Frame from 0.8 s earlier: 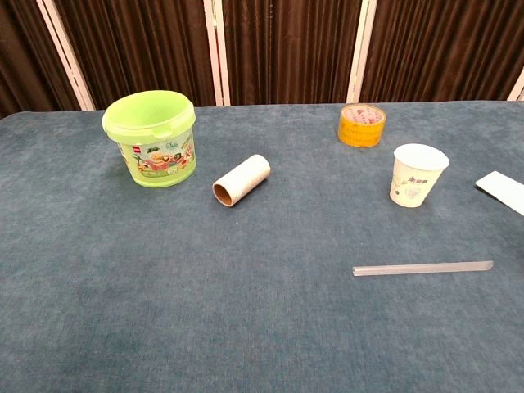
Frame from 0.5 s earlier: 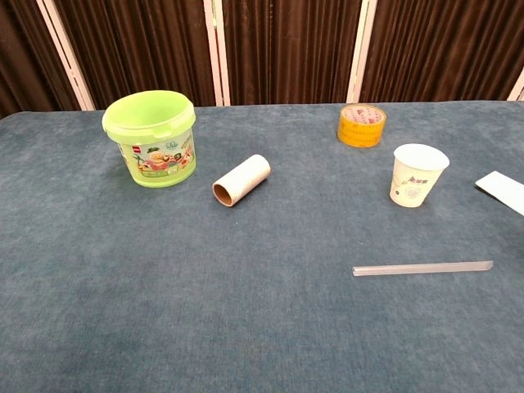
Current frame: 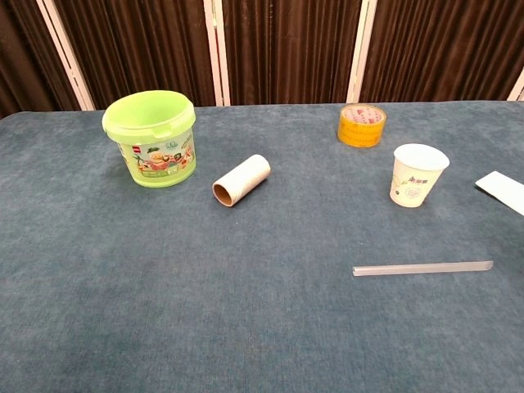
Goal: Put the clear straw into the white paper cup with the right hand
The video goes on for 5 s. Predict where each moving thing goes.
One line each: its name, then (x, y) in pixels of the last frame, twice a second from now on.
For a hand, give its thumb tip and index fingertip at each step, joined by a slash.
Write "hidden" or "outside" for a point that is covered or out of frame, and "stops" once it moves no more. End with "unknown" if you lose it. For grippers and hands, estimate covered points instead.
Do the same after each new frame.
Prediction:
clear plastic straw: (423, 269) (423, 269) (423, 269) (423, 269) (423, 269) (422, 268) (414, 260) (434, 222) (420, 101) (416, 53) (440, 57)
five-fingered robot hand: outside (522, 211)/(521, 171) (466, 263)/(456, 231) (421, 281)/(411, 257) (405, 275)/(400, 259) (404, 273)/(401, 261) (397, 262)/(392, 255) (416, 224)/(410, 215) (417, 98)/(417, 84) (421, 41)/(423, 35) (444, 46)/(448, 41)

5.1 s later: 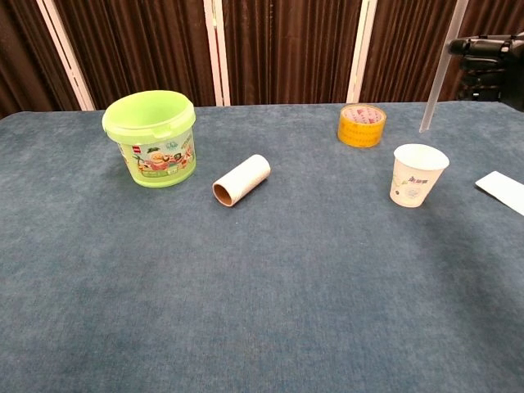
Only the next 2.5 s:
clear plastic straw: (445, 59) (459, 85) (453, 104) (428, 128) (401, 144) (400, 145)
five-fingered robot hand: (449, 48)/(454, 43) (463, 78)/(467, 73) (456, 97)/(460, 93) (439, 102)/(448, 98) (452, 77)/(464, 73) (509, 0)/(521, 0)

